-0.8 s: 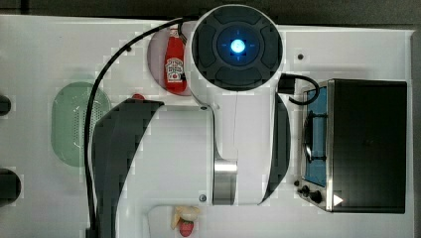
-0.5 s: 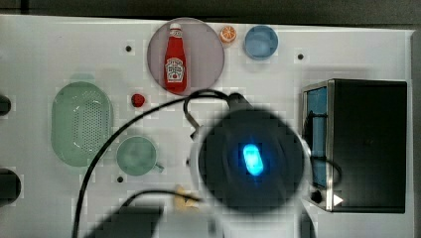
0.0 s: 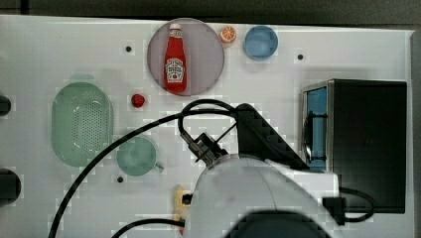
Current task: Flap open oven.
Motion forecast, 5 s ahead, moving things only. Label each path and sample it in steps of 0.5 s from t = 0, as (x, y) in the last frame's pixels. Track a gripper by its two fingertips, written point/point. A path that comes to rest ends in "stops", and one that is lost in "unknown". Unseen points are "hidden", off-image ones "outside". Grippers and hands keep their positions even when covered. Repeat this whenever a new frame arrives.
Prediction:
blue oven door with black handle: (316, 136) (316, 136) (316, 136) (316, 136) (316, 136) (316, 136) (316, 136) (316, 136) (316, 136) (309, 136) (290, 135)
gripper: (245, 186)/(214, 152) (239, 174)/(228, 162) (261, 163)/(249, 154) (306, 141)/(294, 136) (323, 144)/(311, 141) (326, 143)/(315, 141) (327, 138)/(316, 135) (328, 140)/(317, 140) (318, 138)/(307, 138) (303, 134)/(293, 134) (267, 134)/(259, 135)

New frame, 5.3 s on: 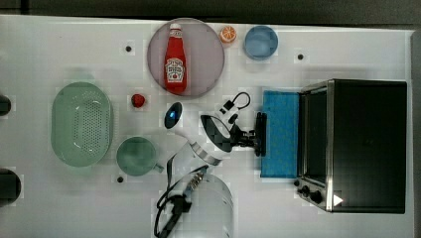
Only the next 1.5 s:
gripper: (257, 143)/(249, 145) (251, 140)/(243, 139) (225, 120)/(218, 115) (214, 101)/(206, 92)

